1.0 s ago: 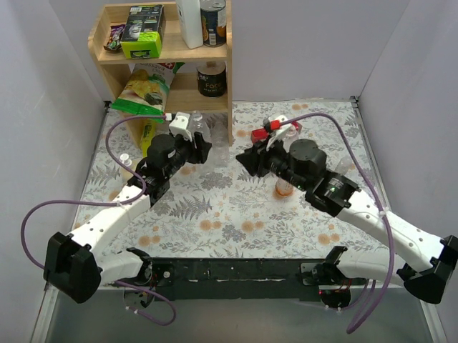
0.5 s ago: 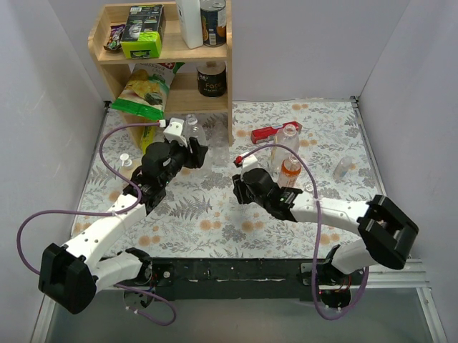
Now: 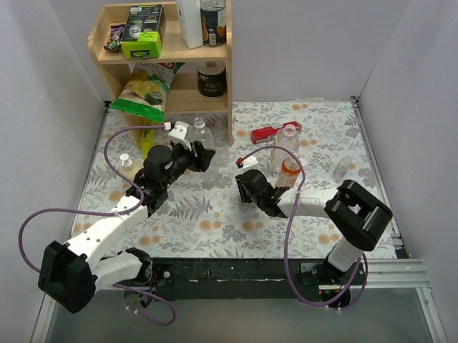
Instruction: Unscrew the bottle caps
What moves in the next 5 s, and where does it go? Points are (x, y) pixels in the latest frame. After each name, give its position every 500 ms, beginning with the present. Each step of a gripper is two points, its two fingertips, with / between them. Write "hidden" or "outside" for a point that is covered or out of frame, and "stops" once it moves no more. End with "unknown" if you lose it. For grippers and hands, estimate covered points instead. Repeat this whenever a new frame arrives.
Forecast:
clear plastic bottle: (205, 149) (211, 152) (217, 157) (229, 177) (230, 179) (241, 171) (244, 176) (233, 183) (228, 186) stops
robot's left gripper: (203, 146)/(214, 150) (209, 150)/(220, 155) (213, 151)/(223, 158) (231, 167)/(239, 178) (235, 173)/(242, 183) (232, 168)/(246, 189) (183, 138)/(206, 143) (175, 140)/(198, 140) (174, 138)/(197, 137) (174, 138)/(197, 137) (172, 136)/(195, 134)
robot's right gripper: (241, 190)/(248, 187) (240, 192)/(255, 187) (230, 168)/(244, 159) (233, 148)/(247, 137) (228, 160)/(241, 150) (239, 155)/(244, 151) (244, 157)/(250, 153) (221, 172)/(226, 167) (219, 176)/(225, 171) (215, 181)/(232, 165) (252, 140)/(274, 130)

